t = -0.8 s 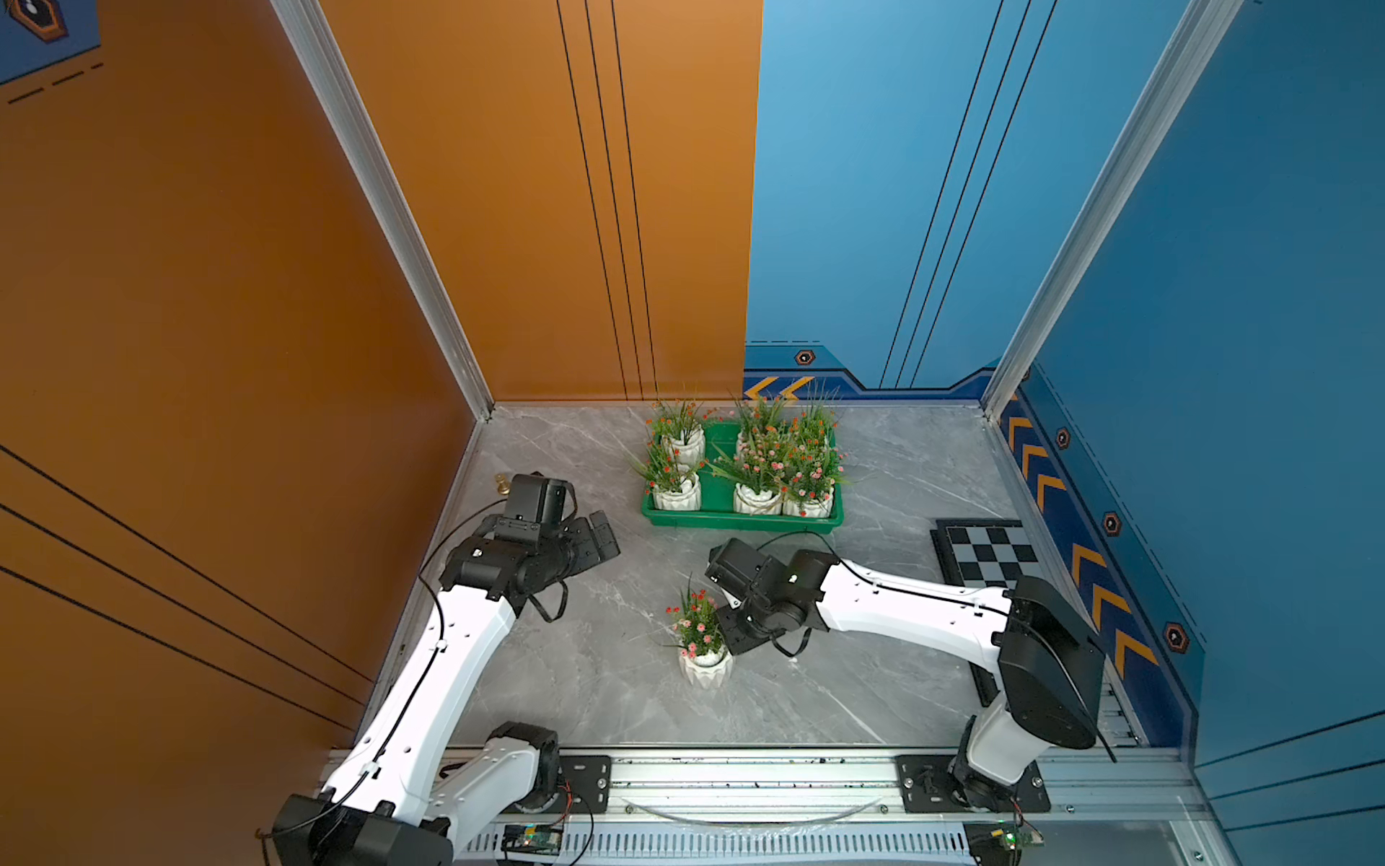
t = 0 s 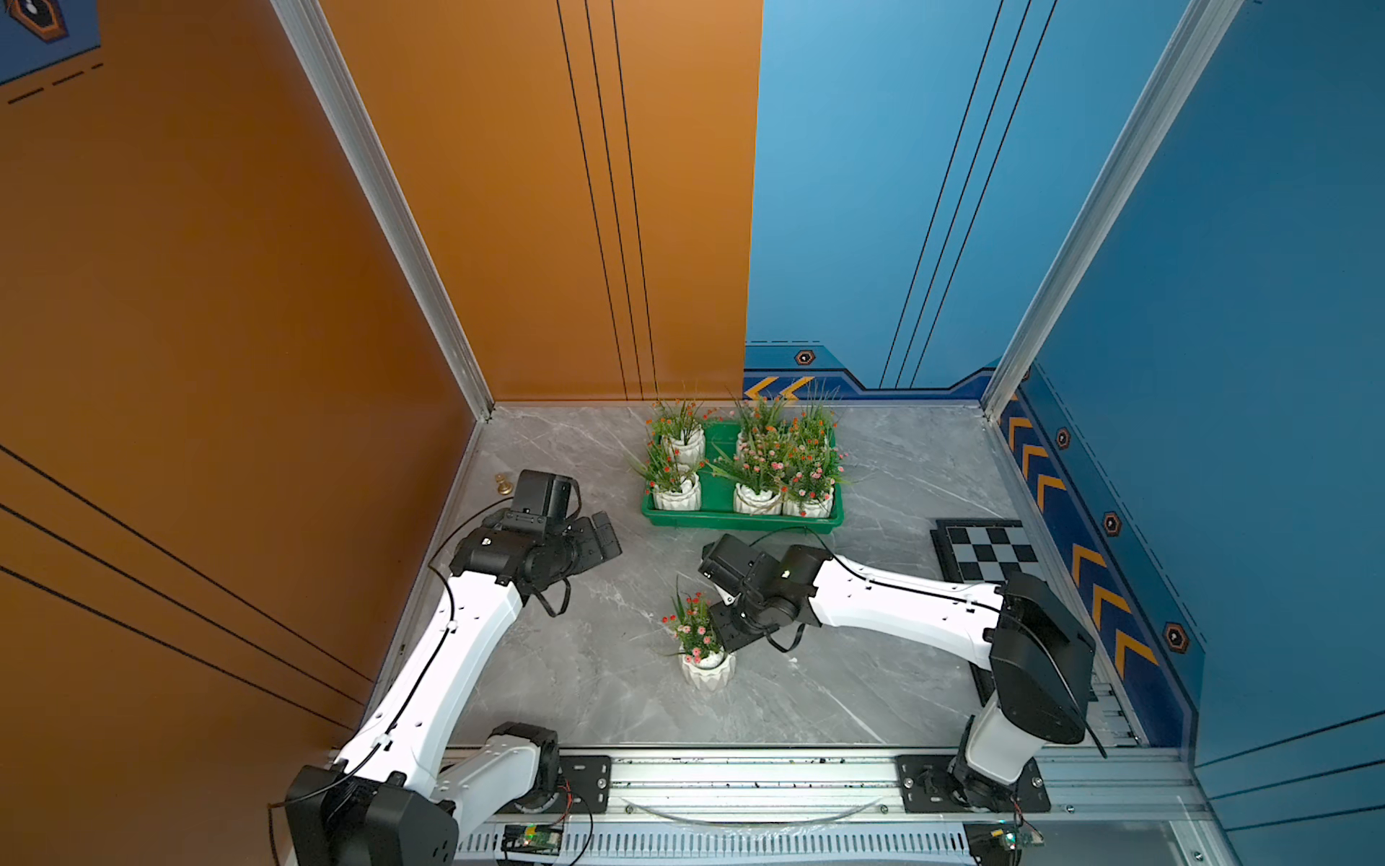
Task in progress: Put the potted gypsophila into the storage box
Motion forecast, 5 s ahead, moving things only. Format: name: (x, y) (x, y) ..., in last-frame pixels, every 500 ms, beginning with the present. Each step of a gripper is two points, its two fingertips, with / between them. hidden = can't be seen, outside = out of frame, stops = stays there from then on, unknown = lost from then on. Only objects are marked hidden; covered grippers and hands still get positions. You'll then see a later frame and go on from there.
flowering gypsophila in white pot: (701, 645) (717, 614) (729, 571) (723, 494) (716, 463) (715, 444) (720, 441) (719, 448) stops
robot's left gripper: (560, 564)/(614, 539) (564, 559)/(617, 534) (570, 550)/(621, 525) (574, 542)/(625, 517) (575, 530)/(626, 505) (579, 519)/(628, 495) stops
robot's right gripper: (724, 633)/(728, 631) (738, 606)/(743, 605) (748, 562)/(752, 561) (743, 488)/(747, 488) (736, 451)/(740, 451) (730, 430)/(734, 431) (737, 436)/(741, 436) (736, 442)/(739, 442) stops

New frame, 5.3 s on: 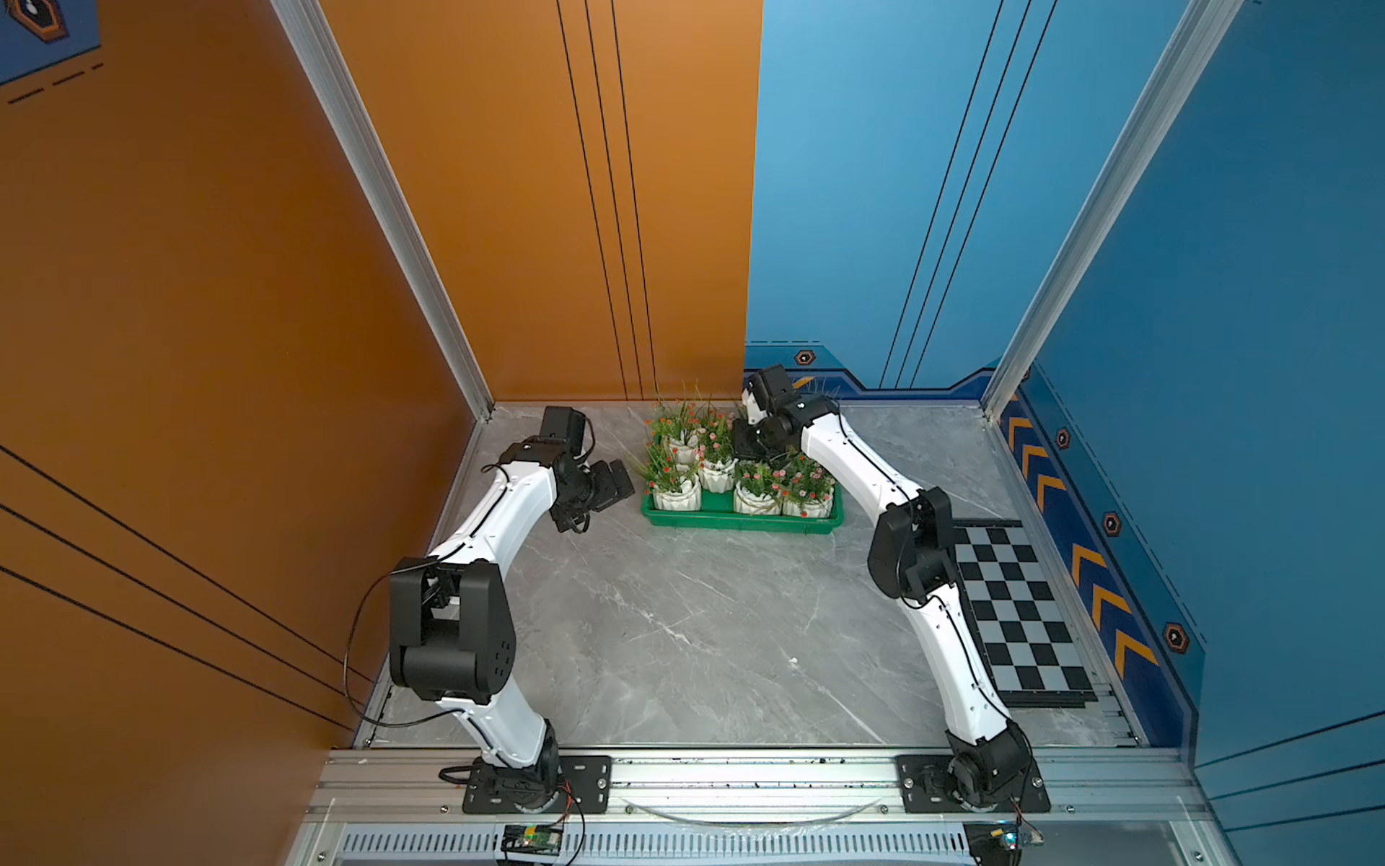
robot's left gripper: (586, 517)/(631, 491) (584, 518)/(630, 492) (578, 518)/(624, 492) (563, 529)/(610, 499) (548, 535)/(595, 503) (536, 530)/(587, 503) (539, 524)/(590, 506) (532, 503)/(587, 499) (546, 519)/(597, 519) stops
robot's right gripper: (734, 451)/(738, 452) (729, 449)/(742, 451) (734, 442)/(748, 444) (745, 427)/(760, 428) (783, 429)/(799, 430) (876, 477)/(912, 486) (911, 501)/(968, 518) (933, 490)/(991, 509) (917, 509)/(971, 521) (914, 519)/(967, 529) (893, 519)/(945, 524)

